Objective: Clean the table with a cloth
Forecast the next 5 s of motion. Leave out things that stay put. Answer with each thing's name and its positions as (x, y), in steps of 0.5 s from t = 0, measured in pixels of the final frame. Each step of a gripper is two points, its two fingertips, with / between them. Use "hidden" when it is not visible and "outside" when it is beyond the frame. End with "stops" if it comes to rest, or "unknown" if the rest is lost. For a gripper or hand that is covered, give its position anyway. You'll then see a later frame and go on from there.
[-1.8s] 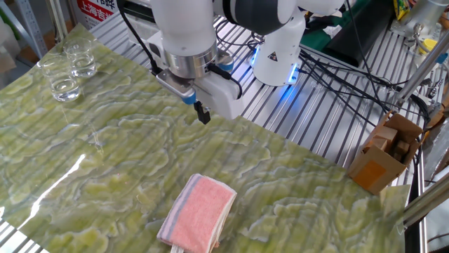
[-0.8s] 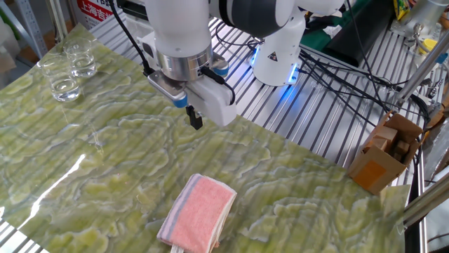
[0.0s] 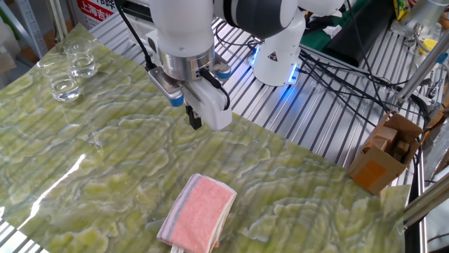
gripper: (195, 126)/(195, 126) (195, 126)/(195, 126) (195, 126)/(195, 126) (184, 114)/(206, 138) (182, 117)/(205, 142) (181, 130)/(204, 155) (180, 144)/(202, 169) (178, 156)/(198, 181) (175, 164)/(195, 189) stops

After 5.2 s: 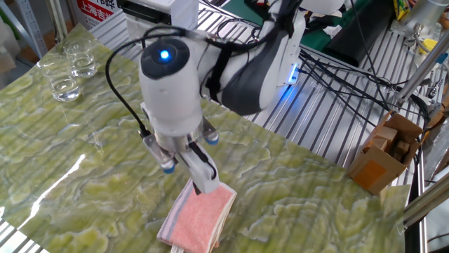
pink striped cloth: (197, 214) (197, 214) (197, 214) (198, 216) (199, 217) (200, 218) (199, 218) (197, 217) (197, 216) (185, 211) (171, 206)
gripper: (177, 164)/(197, 189) (179, 170)/(199, 197) (179, 182)/(199, 207) (178, 191)/(198, 214) (181, 201)/(200, 224) (183, 201)/(201, 225) (183, 201)/(201, 225) (183, 201)/(201, 225) (183, 201)/(201, 225) (181, 206)/(185, 210) (162, 197)/(166, 201)

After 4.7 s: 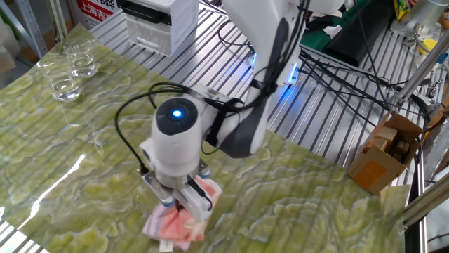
pink striped cloth: (182, 210) (164, 204) (150, 199) (145, 197) (141, 196) (137, 197) (139, 198) (150, 200) (166, 200) (175, 201) (176, 201)
gripper: (177, 204)/(180, 208) (156, 195)/(160, 199) (144, 192)/(148, 195) (138, 191)/(143, 194) (130, 189)/(135, 193) (126, 190)/(131, 193) (126, 191)/(131, 194) (138, 195)/(142, 199) (156, 194)/(160, 197) (170, 194)/(173, 198) (171, 193)/(174, 197)

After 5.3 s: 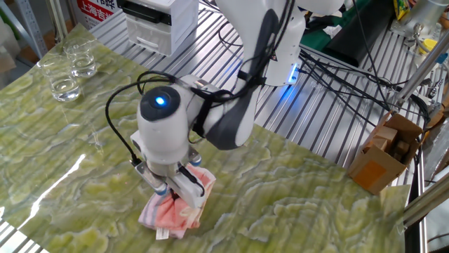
pink striped cloth: (177, 201) (177, 201) (177, 200) (176, 201) (173, 201) (159, 196) (138, 186) (132, 181) (140, 184) (151, 188) (166, 192)
gripper: (170, 192)/(174, 196) (168, 191)/(172, 195) (169, 191)/(173, 195) (170, 191)/(173, 195) (165, 192)/(169, 196) (151, 189)/(155, 193) (132, 182)/(136, 185) (124, 177)/(128, 180) (136, 180)/(140, 183) (146, 183)/(149, 186) (159, 186)/(163, 190)

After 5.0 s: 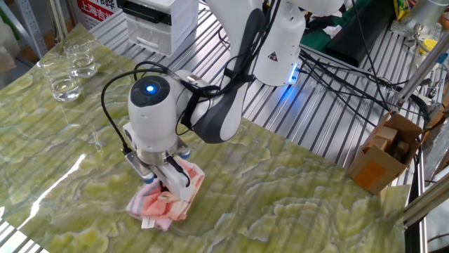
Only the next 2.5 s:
gripper: (158, 186)/(162, 190) (159, 186)/(163, 190) (159, 186)/(163, 190) (154, 177)/(172, 199) (153, 170)/(173, 192) (152, 159)/(171, 183)

